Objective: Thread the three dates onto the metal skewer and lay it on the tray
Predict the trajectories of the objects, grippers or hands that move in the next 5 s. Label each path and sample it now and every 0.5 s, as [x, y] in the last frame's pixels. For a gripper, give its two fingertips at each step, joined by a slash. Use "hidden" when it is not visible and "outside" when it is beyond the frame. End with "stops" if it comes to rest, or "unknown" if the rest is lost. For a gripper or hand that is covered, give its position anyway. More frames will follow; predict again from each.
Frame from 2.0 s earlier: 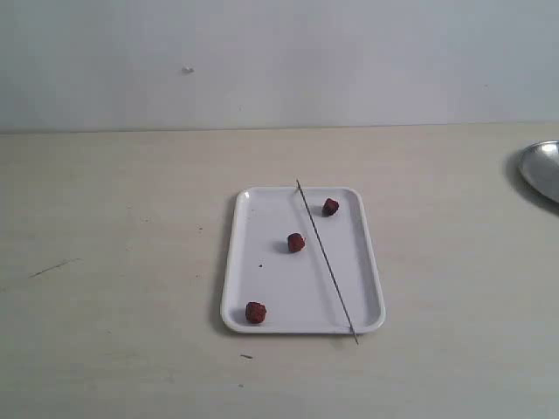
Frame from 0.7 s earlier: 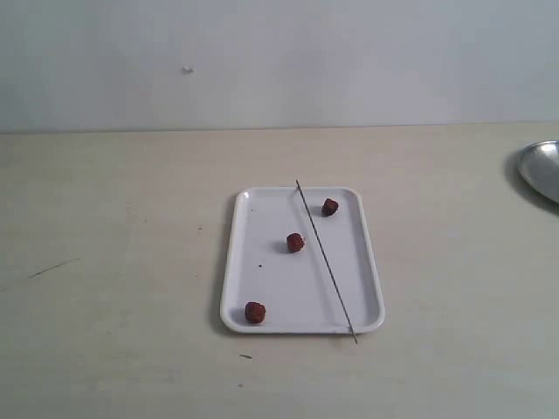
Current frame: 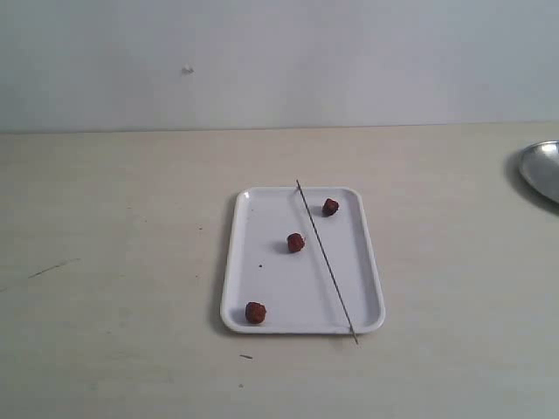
thin metal skewer: [327, 262] [327, 262] [327, 262] [327, 262] [327, 262] [328, 262] [329, 260] [347, 223] [397, 137] [470, 102] [478, 106]
robot's right gripper: outside outside [371, 256]/[371, 256] [322, 277]/[350, 265] [316, 271]/[343, 263] [317, 279]/[343, 272] [330, 276]/[332, 275] [327, 249]/[329, 249] [395, 156]/[397, 156] [505, 113]/[507, 112] [494, 145]/[496, 144]

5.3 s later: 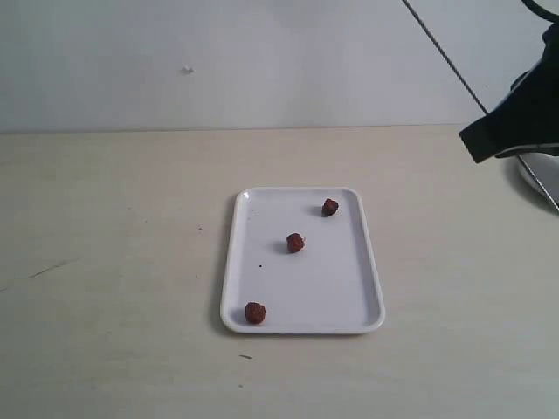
thin metal skewer: [483, 107] [455, 143] [432, 166] [429, 150] [422, 149] stops
robot's left gripper: outside outside [182, 155]/[182, 156] [282, 197]/[295, 211] [295, 214]/[309, 245] [289, 231]/[303, 262] [290, 235]/[303, 264] [293, 237]/[303, 259] [294, 236]/[304, 258] [295, 240]/[303, 254] [294, 241]/[302, 255]
robot's right gripper: [492, 144]/[495, 143] [500, 144]/[502, 143] [429, 203]/[431, 203] [434, 169]/[436, 169] [426, 171]/[427, 170] [425, 171]/[426, 171] stops

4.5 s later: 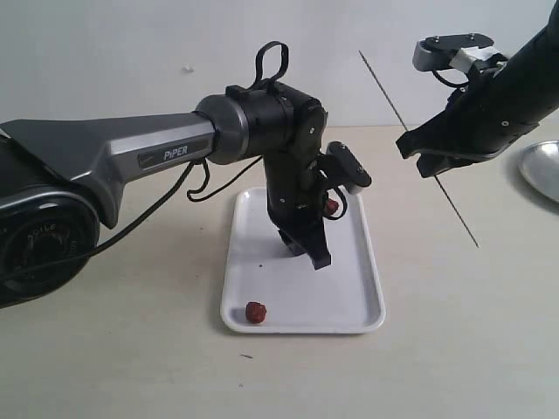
thin metal skewer: [418, 148] [418, 148] [418, 148] [411, 148] [387, 172] [354, 190] [339, 190] [338, 181] [329, 178] [326, 175] [325, 169]
dark red date: hidden hidden hidden hidden [286, 82] [282, 65] [281, 52] [281, 48] [282, 47] stops
robot's left gripper: [295, 240]/[303, 254] [294, 241]/[302, 255] [293, 244]/[300, 254] [308, 178]/[319, 180] [292, 95]/[299, 88] [284, 45]/[289, 34] [283, 54]/[287, 41] [283, 57]/[290, 35] [284, 57]/[291, 34] [284, 57]/[292, 34] [286, 52]/[290, 40]
robot's right gripper: [422, 171]/[424, 171] [421, 170]/[422, 170] [420, 170]/[422, 169] [416, 169]/[418, 168] [391, 189]/[392, 189] [355, 227]/[356, 228] [335, 218]/[336, 218] [334, 206]/[335, 206] [320, 209]/[321, 209] [325, 200]/[326, 200] [321, 196]/[322, 196]

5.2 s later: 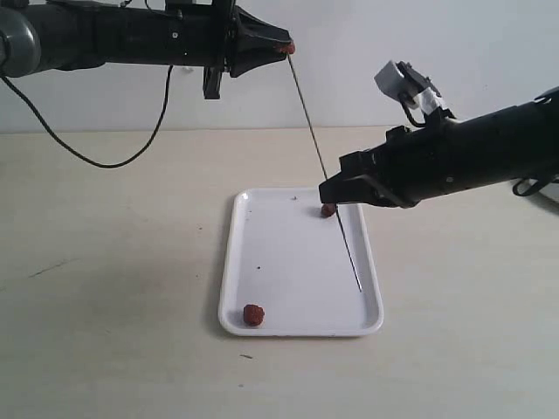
thin metal skewer: [323, 167] [312, 135] [303, 91] [302, 63] [322, 58] [356, 66] [389, 74] [411, 108] [427, 140] [432, 147] [433, 146]
dark red date: [286, 46] [287, 44] [290, 43] [294, 39] [315, 42] [347, 50] [379, 58] [400, 95] [417, 129] [423, 135] [424, 134]
robot's left gripper: [286, 53]/[291, 38] [289, 51]/[293, 36] [291, 53]/[295, 38] [290, 62]/[300, 31] [289, 67]/[302, 34] [284, 96]/[300, 73] [254, 163]/[273, 169] [279, 178]/[287, 211] [322, 170]/[320, 209] [327, 175]/[321, 215] [341, 180]/[333, 219]
robot's right gripper: [320, 193]/[322, 193] [313, 164]/[314, 164] [301, 115]/[302, 116] [301, 81]/[302, 82] [309, 90]/[310, 90] [334, 86]/[336, 86] [392, 83]/[393, 83] [412, 127]/[413, 127] [433, 159]/[434, 159] stops

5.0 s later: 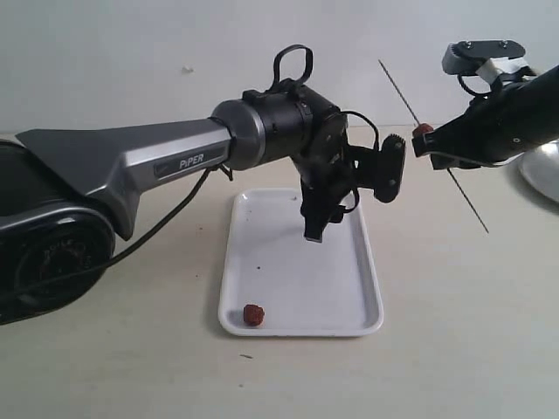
thin metal skewer: [433, 146] [440, 144] [445, 143] [444, 142] [444, 142] [444, 142] [444, 142] [444, 142] [426, 159] [403, 182] [381, 204]
dark red date: [424, 134] [430, 132] [435, 131] [434, 130] [434, 130] [434, 130] [434, 130] [434, 129] [415, 146] [391, 166] [368, 187]
robot's left gripper: [341, 180]/[333, 219] [342, 187]/[332, 225] [338, 190]/[327, 224] [335, 193]/[326, 220] [334, 197]/[326, 222] [334, 196]/[326, 220] [332, 200]/[326, 218] [330, 202]/[327, 216] [330, 156]/[333, 171] [342, 122]/[356, 124] [337, 42]/[348, 29]
robot's right gripper: [434, 162]/[435, 161] [441, 160]/[443, 160] [444, 159]/[446, 159] [443, 158]/[445, 158] [443, 158]/[445, 158] [443, 158]/[445, 158] [443, 158]/[445, 158] [443, 158]/[444, 158] [443, 158]/[444, 158] [430, 184]/[431, 184] [380, 218]/[381, 218]

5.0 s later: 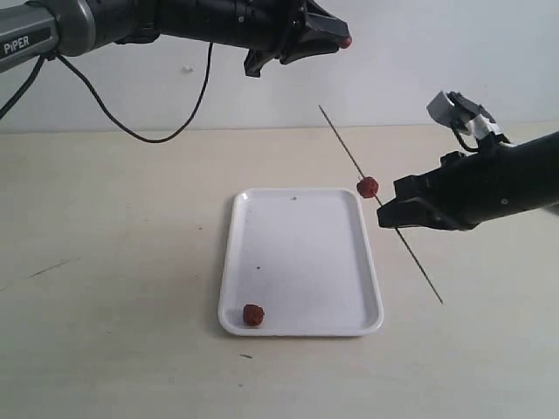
thin metal skewer: [381, 204] [388, 173] [385, 161] [387, 161] [388, 156] [390, 136] [391, 104] [392, 86] [392, 84] [404, 99] [431, 107]
dark red date: [368, 187] [378, 158] [375, 147] [377, 145] [378, 139] [380, 120] [384, 93] [386, 79] [389, 84] [399, 100] [425, 108]
dark red date: [344, 40] [335, 31] [331, 39] [332, 44] [339, 48] [352, 54] [368, 62] [377, 64] hidden [391, 86] [418, 95]
robot's left gripper: [337, 42]/[348, 29] [329, 33]/[339, 19] [325, 42]/[335, 29] [325, 45]/[336, 33] [335, 48]/[346, 36] [351, 60]/[363, 48] [363, 67]/[376, 56] [373, 70]/[385, 59] [373, 82]/[400, 61] [348, 74]/[375, 60] [292, 117]/[318, 123]
robot's right gripper: [380, 218]/[381, 218] [386, 184]/[388, 185] [381, 183]/[382, 183] [386, 181]/[387, 181] [385, 175]/[387, 175] [385, 159]/[386, 159] [388, 114]/[389, 114] [392, 101]/[393, 101] [389, 95]/[390, 95] [401, 112]/[403, 112] [429, 119]/[431, 119]

